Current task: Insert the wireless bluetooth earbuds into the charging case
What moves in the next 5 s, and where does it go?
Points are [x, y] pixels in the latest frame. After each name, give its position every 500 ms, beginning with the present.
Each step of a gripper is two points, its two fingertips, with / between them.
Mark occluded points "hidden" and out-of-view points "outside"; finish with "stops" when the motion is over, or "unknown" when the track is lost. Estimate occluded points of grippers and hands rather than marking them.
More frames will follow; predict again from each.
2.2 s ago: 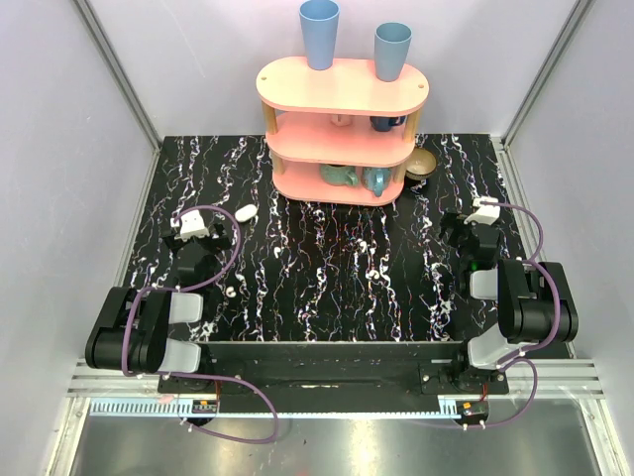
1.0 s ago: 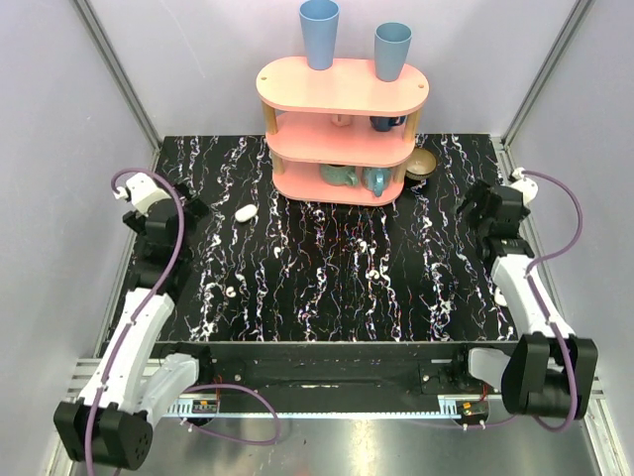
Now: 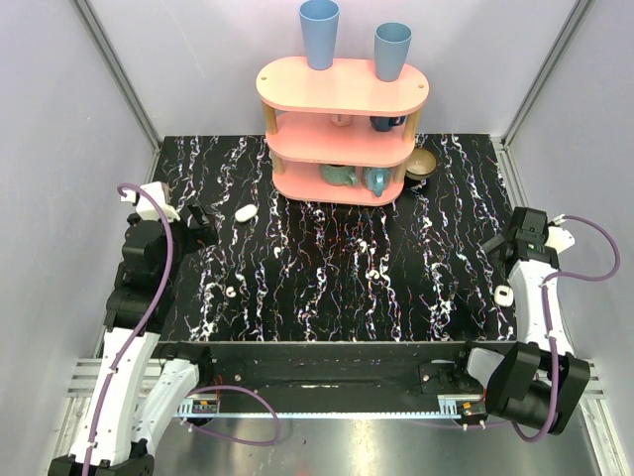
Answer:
white charging case: [503, 296] [503, 296] [502, 294] [500, 291] [497, 289] [484, 288] [473, 287] [467, 286] [467, 286] [467, 285] [458, 274]
right gripper: [483, 248]/[506, 234] [493, 256]/[516, 260] [489, 259]/[515, 282] [487, 257]/[514, 283] [484, 253]/[512, 281] [473, 255]/[504, 288] [463, 258]/[495, 295] [454, 264]/[481, 301] [463, 263]/[479, 307] [465, 265]/[472, 300] [455, 259]/[469, 286]

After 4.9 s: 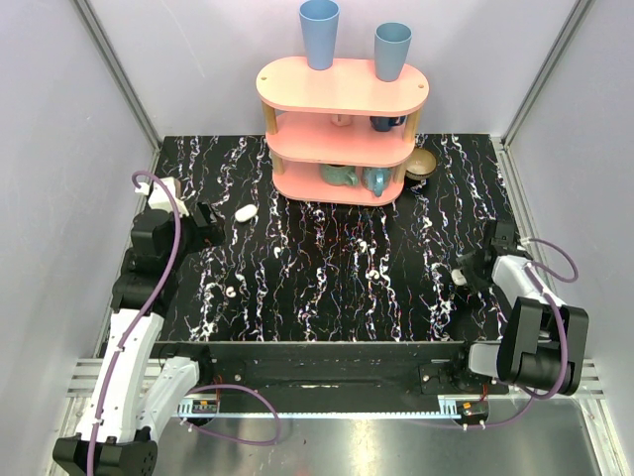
white charging case: [461, 277] [441, 258] [436, 252] [437, 251] [435, 250] [434, 250] [432, 249] [411, 242] [358, 232] [334, 250] [333, 253]
left gripper: [203, 204]/[223, 241] [203, 204]/[223, 241] [204, 203]/[224, 240] [204, 203]/[224, 240] [205, 203]/[224, 240] [205, 203]/[225, 240] [206, 203]/[226, 240] [223, 208]/[238, 226] [260, 222]/[272, 232] [304, 235]/[314, 249] [322, 241]/[330, 252]
right gripper: [459, 262]/[472, 290] [433, 247]/[454, 264] [422, 247]/[448, 254] [420, 247]/[448, 254] [419, 247]/[447, 252] [419, 247]/[446, 251] [419, 247]/[444, 249] [403, 240]/[421, 242] [358, 242]/[364, 224] [334, 259]/[337, 243] [333, 261]/[336, 245]

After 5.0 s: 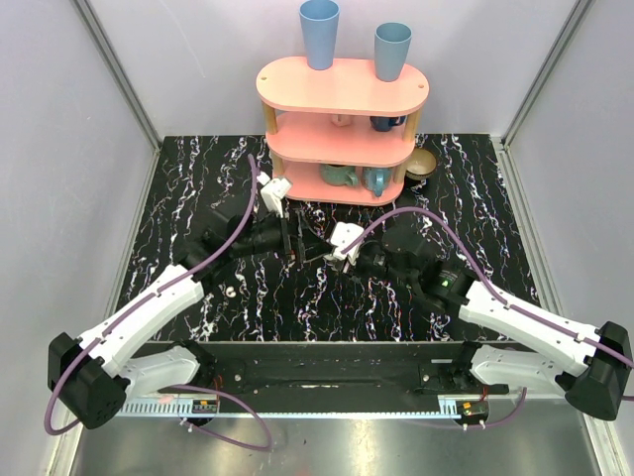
white charging case: [333, 253] [334, 252] [336, 251] [335, 249] [322, 246] [304, 243] stops
left gripper: [323, 241]/[331, 252] [329, 242]/[335, 251] [333, 244]/[336, 253] [333, 244]/[336, 254] [318, 243]/[325, 253] [298, 241]/[309, 252] stops
right gripper: [333, 261]/[336, 245] [334, 261]/[337, 244] [336, 260]/[338, 243] [336, 267]/[342, 241] [335, 265]/[353, 236] [324, 248]/[341, 232] [311, 245]/[310, 236] [307, 253]/[300, 240] stops

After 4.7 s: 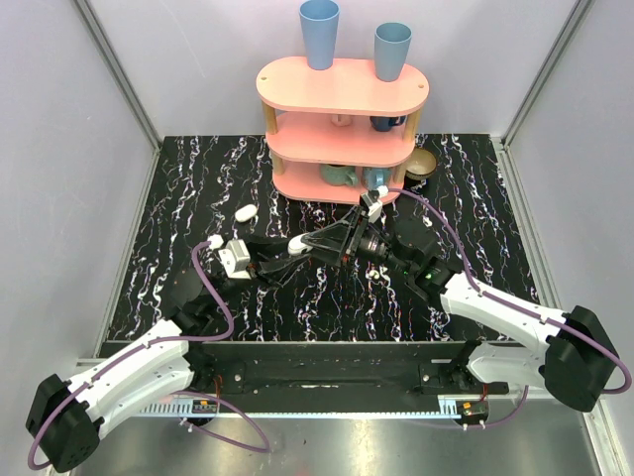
white charging case: [300, 244] [300, 243] [301, 245] [302, 250] [302, 252] [302, 254] [305, 256] stops
left gripper: [296, 240]/[309, 256] [296, 239]/[308, 252] [297, 242]/[308, 254] [298, 248]/[309, 258] [300, 251]/[310, 260] [300, 252]/[310, 262] [302, 253]/[312, 264] [303, 253]/[314, 265] [304, 251]/[314, 263] [301, 257]/[313, 269] [300, 260]/[313, 272]
right gripper: [308, 252]/[302, 238] [308, 250]/[302, 237] [310, 250]/[305, 239] [314, 250]/[310, 241] [315, 254]/[314, 247] [312, 261]/[315, 255] [313, 262]/[311, 255] [312, 263]/[310, 256] [311, 264]/[311, 257] [310, 261]/[308, 255] [308, 260]/[305, 254]

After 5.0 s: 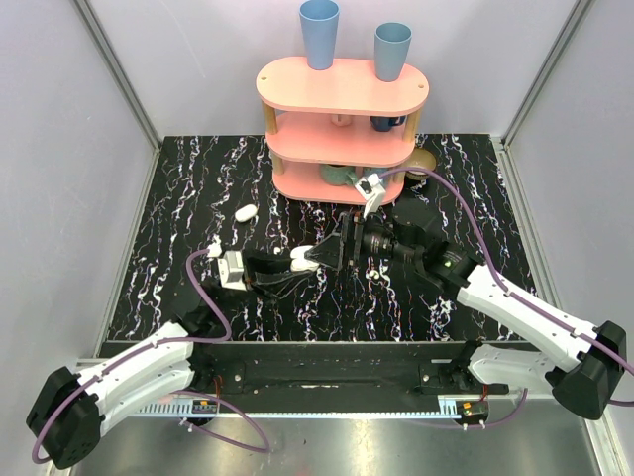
white charging case: [305, 259] [299, 254] [292, 257] [285, 263] [285, 262] [285, 261] stops
left gripper: [300, 260]/[313, 272] [296, 256]/[308, 266] [290, 259]/[301, 269] [283, 265]/[294, 275] [283, 264]/[294, 274] [283, 263]/[294, 273] [282, 262]/[293, 272] stops
right gripper: [308, 260]/[305, 254] [322, 248]/[320, 242] [346, 251]/[347, 241] [374, 259]/[379, 243] [369, 253]/[381, 243] [364, 246]/[382, 244] [359, 241]/[383, 244] [358, 241]/[381, 244] stops

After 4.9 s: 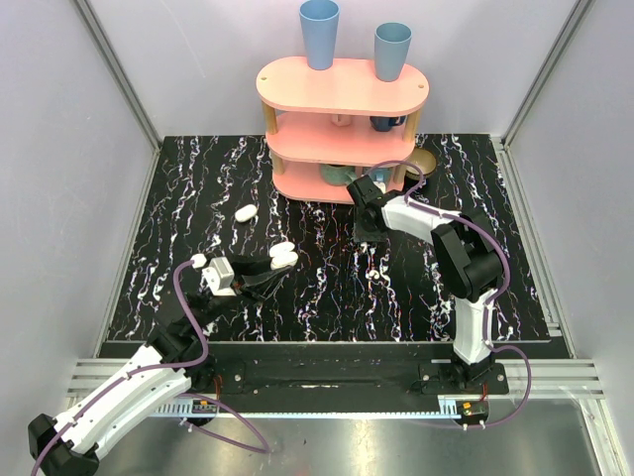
white charging case: [283, 256] [283, 256] [284, 256] [284, 256] [284, 256] [284, 256] [284, 256] [284, 255] [286, 251] [289, 249] [295, 248]
left gripper: [281, 258]/[293, 267] [281, 258]/[293, 267] [281, 258]/[293, 267] [281, 258]/[293, 267] [281, 258]/[293, 267] [282, 258]/[294, 267] [282, 258]/[294, 267] [282, 257]/[294, 266] [284, 255]/[295, 264] [287, 252]/[298, 261] [292, 251]/[304, 260]
right gripper: [355, 240]/[376, 242] [357, 241]/[376, 242] [356, 241]/[376, 242] [355, 241]/[376, 242] [355, 241]/[376, 243] [356, 242]/[376, 244] [359, 244]/[376, 246] [363, 246]/[374, 247] [364, 238]/[373, 240] [369, 232]/[375, 234] [357, 236]/[363, 239]

